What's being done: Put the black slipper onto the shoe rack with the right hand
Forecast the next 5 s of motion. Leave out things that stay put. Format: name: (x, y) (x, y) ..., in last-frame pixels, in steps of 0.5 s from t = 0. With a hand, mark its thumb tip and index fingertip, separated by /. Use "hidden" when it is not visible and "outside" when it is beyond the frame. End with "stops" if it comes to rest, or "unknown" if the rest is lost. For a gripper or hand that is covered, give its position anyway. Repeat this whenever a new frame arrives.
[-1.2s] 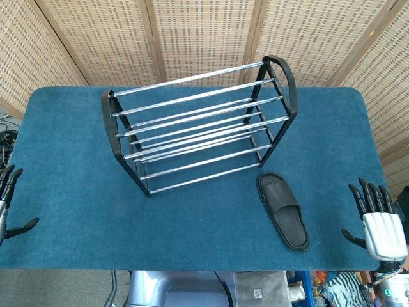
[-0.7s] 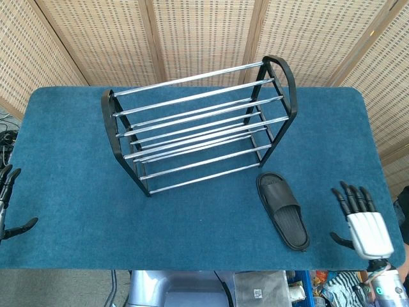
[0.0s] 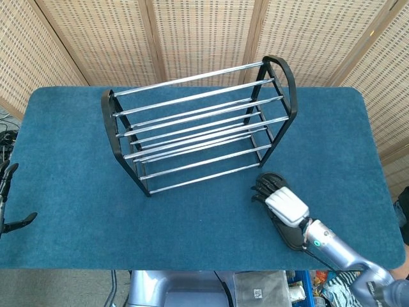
black slipper: (282, 210) (283, 210) (295, 214) (309, 216) (313, 216) (313, 216) (313, 216) (313, 216) (313, 217) (309, 220) (294, 216)
left robot hand: (36, 214)/(18, 164) (38, 213)/(20, 164) (39, 214)/(22, 164) (40, 215)/(24, 165) stops
right robot hand: (268, 212)/(252, 200) (266, 212)/(248, 195) (285, 207)/(274, 191) (308, 204)/(301, 187) (305, 213)/(292, 192) (299, 223)/(281, 204) (299, 230)/(282, 217) (300, 232)/(285, 220) (299, 233)/(283, 221) (297, 238)/(283, 231) (287, 243)/(271, 238)

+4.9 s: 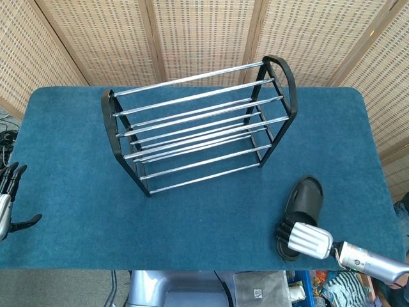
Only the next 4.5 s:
black slipper: (300, 217) (271, 213) (250, 206) (236, 201) (228, 193) (223, 183) (225, 169) (231, 159) (227, 155) (224, 154)
left robot hand: (42, 215)/(27, 166) (41, 213)/(25, 164) (39, 210)/(23, 162) (39, 209)/(22, 161) stops
right robot hand: (293, 242)/(277, 237) (267, 245)/(251, 242) (251, 239)/(237, 239) (239, 234)/(226, 233) (231, 226)/(219, 225) (224, 214)/(212, 212) (226, 199)/(213, 198) (229, 189)/(216, 186) (227, 185)/(213, 180) (228, 185)/(215, 181)

